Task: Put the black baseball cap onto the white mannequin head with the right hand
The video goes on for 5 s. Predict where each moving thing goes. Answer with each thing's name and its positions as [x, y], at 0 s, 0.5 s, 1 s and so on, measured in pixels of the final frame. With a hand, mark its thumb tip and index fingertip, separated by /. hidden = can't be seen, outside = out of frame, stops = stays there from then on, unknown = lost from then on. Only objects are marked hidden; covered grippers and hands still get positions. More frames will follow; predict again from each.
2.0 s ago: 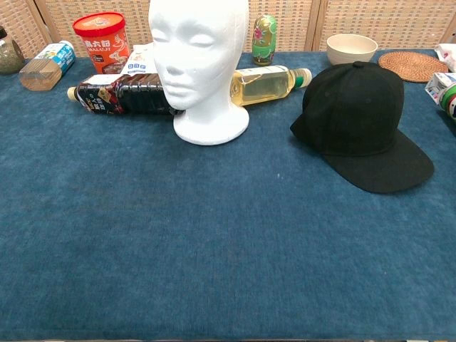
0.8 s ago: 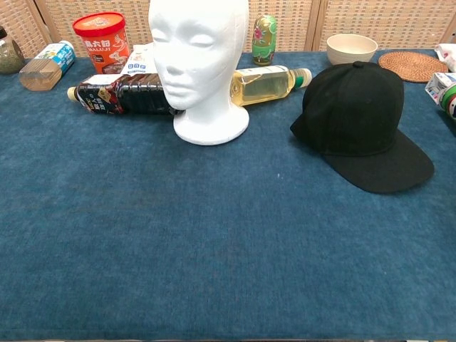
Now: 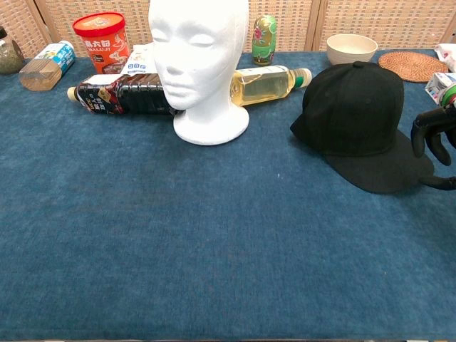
black baseball cap: [360, 126] [360, 126] [360, 126] [357, 123] [349, 109] [339, 86] [332, 77] [330, 72] [331, 68] [349, 63] [355, 58]
right five-fingered robot hand: [420, 180]/[418, 155] [409, 190]/[409, 170] [410, 193]/[410, 173] [402, 183]/[402, 162] [398, 164]/[393, 142] [399, 122]/[395, 105] [391, 109]/[385, 95] [386, 105]/[378, 92] [383, 90]/[375, 77] [398, 51]/[393, 35] [421, 11]/[415, 0]

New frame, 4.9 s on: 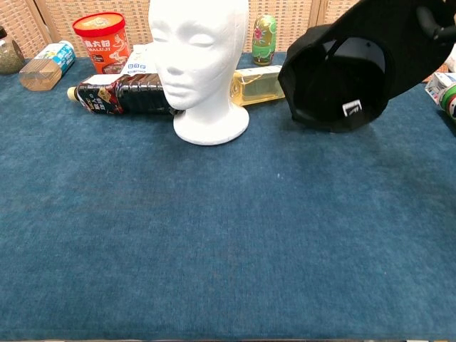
black baseball cap: [358, 63] [346, 41] [339, 22] [331, 6] [313, 0] [282, 0] [250, 0] [231, 0] [224, 0] stops
robot's right hand: [435, 7] outside outside outside outside outside outside outside outside outside outside

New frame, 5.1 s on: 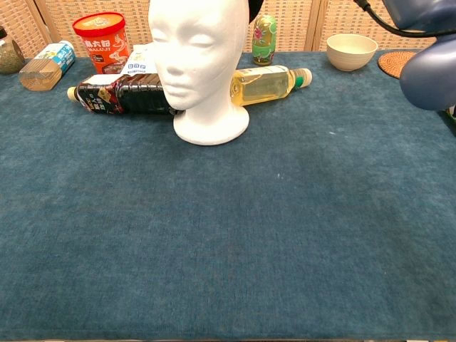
black baseball cap: [222, 0] [222, 0] [220, 0] [216, 0] [213, 2] [212, 6] stops
right five-fingered robot hand: outside outside outside outside outside [235, 0]/[235, 0] [239, 1]/[241, 0] [242, 6]/[247, 0] [266, 19]/[264, 0] [349, 42]/[321, 8] outside

